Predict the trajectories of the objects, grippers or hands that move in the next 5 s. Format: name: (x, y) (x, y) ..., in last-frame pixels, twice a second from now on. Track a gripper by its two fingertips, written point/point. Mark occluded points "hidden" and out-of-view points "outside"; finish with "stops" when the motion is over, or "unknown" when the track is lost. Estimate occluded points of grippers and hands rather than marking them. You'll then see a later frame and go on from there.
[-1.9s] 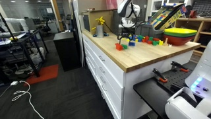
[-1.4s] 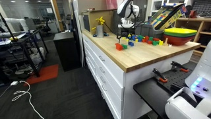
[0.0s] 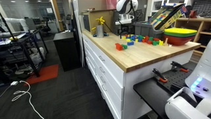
gripper: (130, 38)/(121, 39) (129, 38)/(121, 39) (128, 40)/(120, 40) (128, 41)/(121, 41) (128, 42)/(121, 42) (128, 42)/(121, 41) (127, 41)/(120, 41) (127, 42)/(121, 41) (128, 42)/(122, 42) (128, 43)/(121, 42) (127, 45)/(120, 44)

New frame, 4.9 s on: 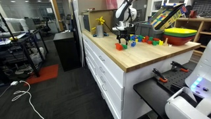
gripper: (127, 45)/(120, 44) (128, 41)/(121, 40) (130, 41)/(122, 40) (131, 43)/(122, 43) (131, 42)/(122, 42) (131, 43)/(123, 42) (131, 43)/(123, 42) (132, 43)/(123, 43) (131, 44)/(122, 43) (129, 46)/(120, 45) (130, 43)/(121, 44)

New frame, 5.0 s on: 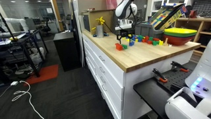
gripper: (130, 43)/(121, 44) (128, 41)/(120, 42) (128, 41)/(123, 42) (129, 41)/(129, 41) (131, 41)/(131, 41) (130, 42)/(130, 42) (130, 42)/(130, 42) (130, 42)/(130, 42) (130, 42)/(130, 42) (129, 42)/(129, 42) (127, 43)/(127, 43)

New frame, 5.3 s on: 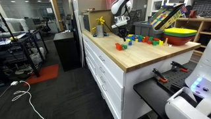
gripper: (125, 41)/(125, 41) (127, 37)/(124, 38) (134, 37)/(126, 38) (135, 38)/(126, 38) (136, 39)/(126, 40) (134, 41)/(125, 41) (134, 41)/(125, 42) (135, 41)/(126, 41) (133, 40)/(123, 40) (133, 41)/(124, 42) (134, 42)/(125, 43)

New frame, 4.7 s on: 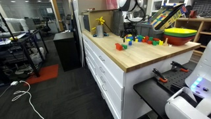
gripper: (134, 41)/(125, 42) (134, 43)/(125, 44) (133, 44)/(125, 45) (132, 44)/(124, 46) (131, 44)/(123, 46) (130, 44)/(122, 46) (130, 44)/(122, 46) (131, 44)/(123, 46) (131, 43)/(123, 45) (130, 42)/(121, 43) (132, 41)/(123, 42)

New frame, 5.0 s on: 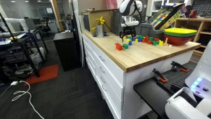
gripper: (132, 41)/(123, 42) (133, 42)/(124, 43) (133, 44)/(128, 45) (132, 44)/(129, 44) (130, 42)/(127, 42) (131, 40)/(127, 41) (131, 41)/(128, 41) (130, 42)/(127, 42) (130, 43)/(127, 44) stops

